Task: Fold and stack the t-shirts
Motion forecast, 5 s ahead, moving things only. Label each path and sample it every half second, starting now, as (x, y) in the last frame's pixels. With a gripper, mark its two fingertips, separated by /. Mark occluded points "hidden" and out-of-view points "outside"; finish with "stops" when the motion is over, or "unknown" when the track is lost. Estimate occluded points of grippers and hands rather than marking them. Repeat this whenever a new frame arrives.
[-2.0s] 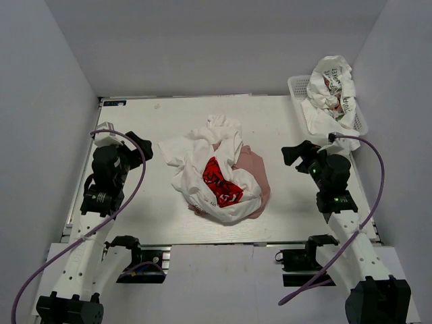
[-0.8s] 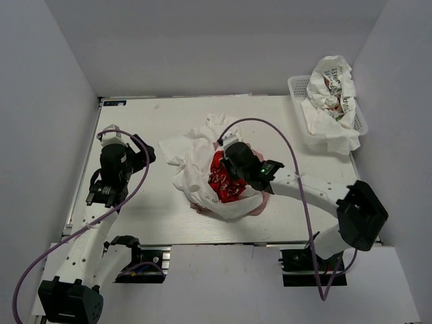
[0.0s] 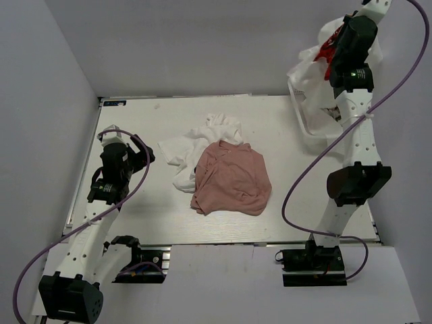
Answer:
white t-shirt with red print: (329, 71) (326, 101) stops
dusty pink t-shirt: (232, 180) (232, 180) (232, 180) (232, 180) (235, 172) (280, 120) (328, 53) (335, 115) stops
robot's left gripper: (130, 160)/(150, 149) (130, 162)/(150, 150) (130, 162)/(150, 151) (135, 162)/(155, 151) (134, 162)/(154, 151) (132, 163)/(153, 152) (133, 164)/(153, 153) (137, 163)/(157, 153) (144, 160)/(163, 151) (158, 157)/(172, 151) (172, 149)/(172, 149)
robot's right gripper: (353, 28)/(354, 29) (347, 61)/(351, 62) (269, 111)/(291, 111) (248, 185)/(268, 181) (257, 162)/(257, 162) (295, 67)/(295, 67) (376, 4)/(376, 4) (345, 96)/(345, 96) (315, 88)/(336, 95) (240, 92)/(259, 89) (215, 121)/(224, 118)

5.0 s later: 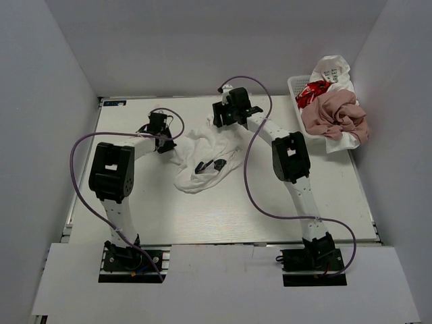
white t-shirt with robot arm print: (206, 153) (205, 149) (206, 110) (215, 126) (228, 192) (236, 195) (236, 193) (230, 177) (221, 173) stops
robot's left gripper: (172, 148)/(172, 148) (163, 132)/(163, 132) (117, 92)/(117, 92) (54, 70)/(54, 70) (137, 137)/(141, 134) (143, 142)/(164, 133) (163, 172)/(183, 168) (163, 199)/(181, 190) (174, 176)/(195, 170) (188, 165)/(206, 167) (197, 171)/(206, 173)
robot's right gripper: (214, 121)/(225, 117) (224, 107)/(224, 107) (269, 56)/(269, 56) (343, 32)/(343, 32) (251, 96)/(255, 95) (248, 145)/(268, 146) (258, 184)/(278, 188) (245, 132)/(263, 137) (246, 135)/(266, 136) (250, 178)/(270, 180) (249, 175)/(268, 178)

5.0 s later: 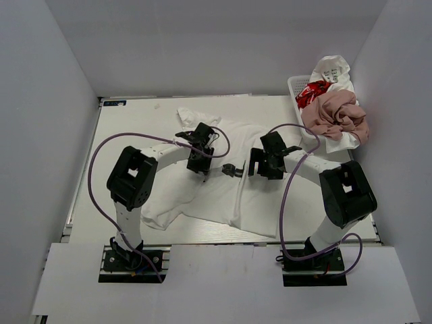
white t-shirt with robot arm print: (221, 173) (220, 173) (200, 172) (200, 172) (201, 172) (202, 172) (203, 169) (203, 167) (203, 166) (205, 165) (207, 164)
robot's left gripper: (197, 171)/(206, 173) (178, 160)/(178, 160) (117, 166)/(129, 160) (132, 133)/(152, 125) (161, 137)/(172, 136) (149, 136)/(149, 136) (111, 110)/(131, 108) (135, 114)/(155, 110) (151, 143)/(169, 137) (142, 157)/(160, 149) (136, 151)/(155, 141)
robot's right gripper: (249, 175)/(268, 178) (250, 174)/(269, 177) (252, 172)/(270, 176) (253, 168)/(272, 170) (251, 162)/(270, 163) (256, 163)/(274, 165) (258, 161)/(276, 162) (254, 139)/(274, 140) (249, 130)/(267, 133) (257, 114)/(272, 122) (253, 116)/(271, 120)

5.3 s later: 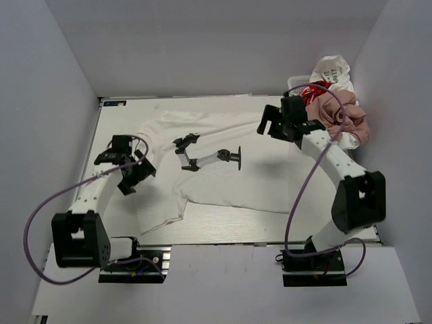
white t-shirt with robot arm print: (208, 164) (208, 164) (208, 164) (208, 163) (208, 148) (207, 130) (201, 121) (200, 157) (208, 188) (211, 197) (210, 192)
robot's left gripper: (135, 190)/(153, 175) (139, 229)/(156, 211) (144, 233)/(156, 219) (153, 217)/(153, 217) (150, 202)/(150, 202) (126, 114)/(126, 114) (65, 60)/(65, 60) (41, 55)/(41, 55) (139, 119)/(151, 115) (139, 127)/(159, 121) (153, 151)/(172, 146)
robot's right gripper: (259, 130)/(279, 135) (271, 168)/(290, 175) (271, 184)/(290, 191) (277, 197)/(297, 204) (278, 202)/(278, 202) (291, 128)/(291, 128) (350, 79)/(350, 79) (349, 86)/(349, 86) (279, 133)/(280, 133) (261, 133)/(280, 137) (253, 148)/(271, 151)

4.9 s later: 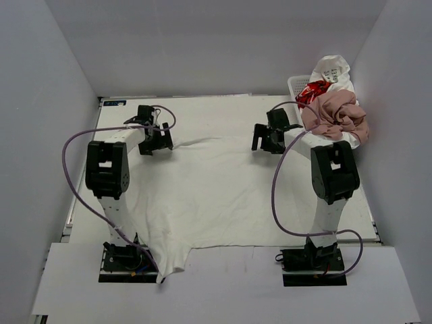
white t-shirt with robot arm print: (211, 197) (204, 164) (203, 160) (203, 160) (203, 160) (203, 160) (202, 161) (203, 161) (204, 156) (202, 143) (202, 140)
robot's left gripper: (152, 153)/(171, 148) (159, 116)/(177, 111) (144, 120)/(164, 113) (136, 218)/(154, 200) (133, 226)/(147, 208) (142, 212)/(142, 212) (142, 213)/(142, 213) (146, 216)/(146, 216) (150, 178)/(150, 178) (154, 135)/(154, 135) (141, 138)/(155, 122)
robot's right gripper: (253, 149)/(272, 152) (248, 120)/(265, 123) (255, 116)/(274, 118) (264, 160)/(283, 167) (265, 172)/(284, 179) (268, 199)/(286, 205) (266, 211)/(282, 217) (277, 216)/(277, 216) (267, 187)/(267, 187) (273, 151)/(273, 151) (266, 138)/(284, 146)

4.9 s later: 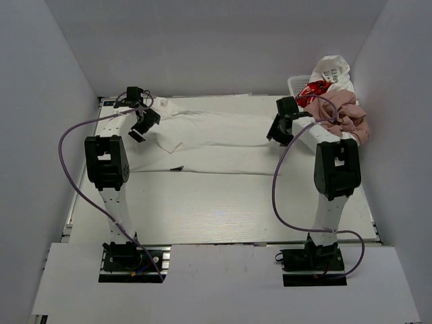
white t-shirt with robot arm print: (202, 140) (202, 140) (200, 155) (207, 179) stops
robot's left gripper: (144, 139)/(157, 124) (138, 165)/(153, 150) (136, 184)/(151, 168) (142, 198)/(157, 180) (162, 187)/(178, 173) (167, 157)/(183, 143) (153, 131)/(170, 120) (158, 137)/(170, 131) (165, 130)/(170, 127) (167, 129)/(167, 129) (164, 128)/(164, 128)
robot's right gripper: (270, 139)/(281, 144) (253, 151)/(271, 155) (254, 172)/(273, 177) (259, 188)/(279, 191) (254, 186)/(274, 189) (256, 185)/(275, 189) (261, 168)/(281, 173) (268, 150)/(288, 157) (272, 151)/(291, 157) (271, 142)/(290, 149) (273, 139)/(289, 143)

